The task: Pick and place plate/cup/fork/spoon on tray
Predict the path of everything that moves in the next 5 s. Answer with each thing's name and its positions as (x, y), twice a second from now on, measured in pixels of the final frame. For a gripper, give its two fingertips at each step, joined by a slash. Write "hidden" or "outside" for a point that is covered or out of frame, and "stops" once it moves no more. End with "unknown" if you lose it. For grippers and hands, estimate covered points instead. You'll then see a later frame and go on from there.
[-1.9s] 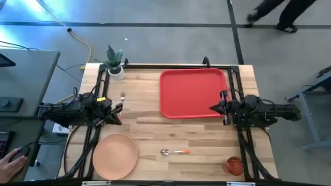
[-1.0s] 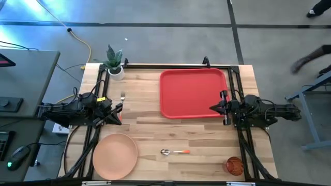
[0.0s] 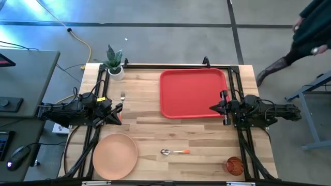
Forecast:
robot's left gripper: (121, 125)/(121, 125) (126, 119)/(126, 119) (128, 104)/(128, 105) (116, 84)/(116, 84) (120, 79)/(120, 79) (126, 80)/(126, 80) (136, 78)/(138, 80) (157, 95)/(160, 97) (149, 109)/(151, 112) (136, 132)/(136, 136) (128, 134)/(128, 139)
robot's right gripper: (210, 108)/(210, 108) (210, 108)/(210, 108) (210, 108)/(210, 108) (210, 108)/(210, 108) (210, 107)/(210, 107) (229, 89)/(229, 89) (210, 88)/(210, 88) (202, 94)/(202, 93) (192, 94)/(194, 93) (176, 106)/(177, 106) (149, 124)/(151, 123)

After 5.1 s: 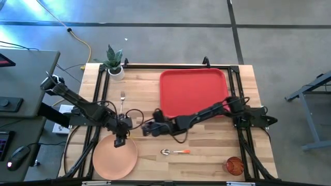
pink round plate: (115, 157) (115, 157) (115, 157) (115, 157) (116, 157) (121, 148) (130, 133) (147, 110) (162, 105) (158, 87) (155, 69)
robot's left gripper: (127, 134)/(127, 138) (119, 139)/(119, 143) (117, 141)/(117, 145) (116, 142)/(117, 147) (118, 145)/(118, 150) (119, 142)/(120, 147) (125, 118)/(125, 122) (126, 104)/(128, 109) (128, 92)/(132, 94) (143, 98)/(146, 99) (147, 100)/(150, 100)
robot's right gripper: (145, 125)/(147, 124) (128, 134)/(131, 133) (128, 141)/(132, 137) (130, 143)/(136, 138) (132, 143)/(135, 140) (135, 138)/(135, 138) (142, 116)/(142, 116) (150, 93)/(150, 93) (163, 87)/(163, 87) (173, 70)/(173, 70) (173, 40)/(173, 40)

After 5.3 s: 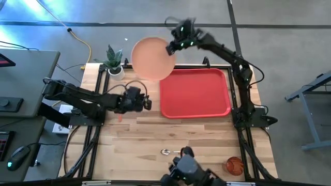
pink round plate: (153, 58) (176, 74) (192, 89) (197, 90) stops
robot's left gripper: (145, 94)/(149, 96) (140, 82)/(143, 86) (138, 78)/(141, 81) (136, 81)/(140, 83) (133, 88)/(137, 89) (138, 84)/(142, 86) (144, 79)/(146, 83) (148, 87)/(149, 90) (158, 100)/(159, 102) (164, 126)/(164, 128) (163, 127)/(164, 129)
robot's right gripper: (167, 47)/(167, 47) (192, 70)/(192, 70) (208, 90)/(208, 90) (211, 93)/(214, 93) (209, 88)/(214, 88) (201, 80)/(205, 80) (195, 91)/(197, 90) (186, 94)/(187, 94) (195, 107)/(195, 107) (197, 132)/(197, 132) (213, 148)/(213, 148)

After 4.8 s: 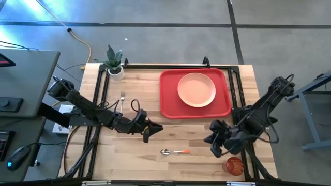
red translucent cup: (234, 166) (234, 166) (234, 166) (234, 166) (234, 166) (234, 166) (230, 164) (225, 137) (221, 104) (216, 71) (217, 73)
robot's left gripper: (163, 127)/(163, 128) (163, 126)/(163, 128) (162, 123)/(163, 125) (162, 120)/(163, 122) (161, 121)/(162, 123) (162, 122)/(163, 124) (165, 117)/(166, 119) (167, 104)/(168, 107) (164, 83)/(165, 86) (159, 73)/(160, 75) (158, 68)/(160, 71)
robot's right gripper: (205, 141)/(205, 141) (208, 150)/(208, 150) (219, 161)/(218, 153) (235, 158)/(235, 152) (234, 161)/(234, 153) (232, 159)/(232, 156) (232, 158)/(232, 158) (222, 154)/(222, 154) (209, 102)/(209, 102) (222, 70)/(222, 70) (222, 74)/(222, 74)

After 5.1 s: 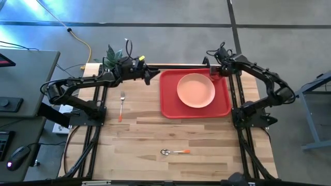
robot's left gripper: (159, 69)/(160, 72) (158, 69)/(160, 71) (157, 68)/(159, 70) (146, 66)/(145, 69) (131, 88)/(131, 89) (137, 94)/(138, 95) (153, 104)/(154, 106) (157, 116)/(158, 118) (158, 122)/(160, 124) (158, 129)/(160, 131) (156, 134)/(158, 136)
robot's right gripper: (222, 74)/(222, 74) (220, 74)/(221, 74) (220, 70)/(224, 71) (215, 68)/(219, 67) (182, 86)/(183, 85) (171, 120)/(171, 120) (178, 146)/(178, 146) (178, 155)/(178, 151) (176, 155)/(175, 150) (169, 154)/(169, 149) (172, 154)/(172, 149)

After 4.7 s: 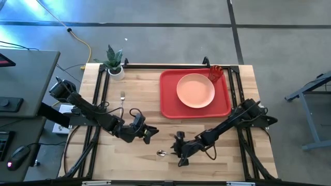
orange-handled spoon: (171, 153) (171, 153) (171, 133) (171, 113) (171, 97) (170, 88) (171, 80) (172, 73) (173, 70) (172, 71) (170, 90)
robot's left gripper: (157, 129)/(159, 131) (155, 136)/(156, 138) (145, 129)/(146, 130) (153, 103)/(156, 105) (156, 82)/(159, 84) (161, 74)/(163, 75) (164, 71)/(164, 71) (163, 60)/(164, 61) (164, 60)/(165, 61) (164, 62)/(164, 62) (165, 80)/(165, 80)
robot's right gripper: (171, 153)/(170, 149) (172, 151)/(172, 148) (171, 145)/(171, 145) (174, 115)/(174, 115) (171, 93)/(171, 93) (170, 83)/(170, 83) (170, 82)/(170, 82) (173, 74)/(173, 74) (172, 70)/(172, 69) (168, 67)/(168, 67) (165, 58)/(165, 58)

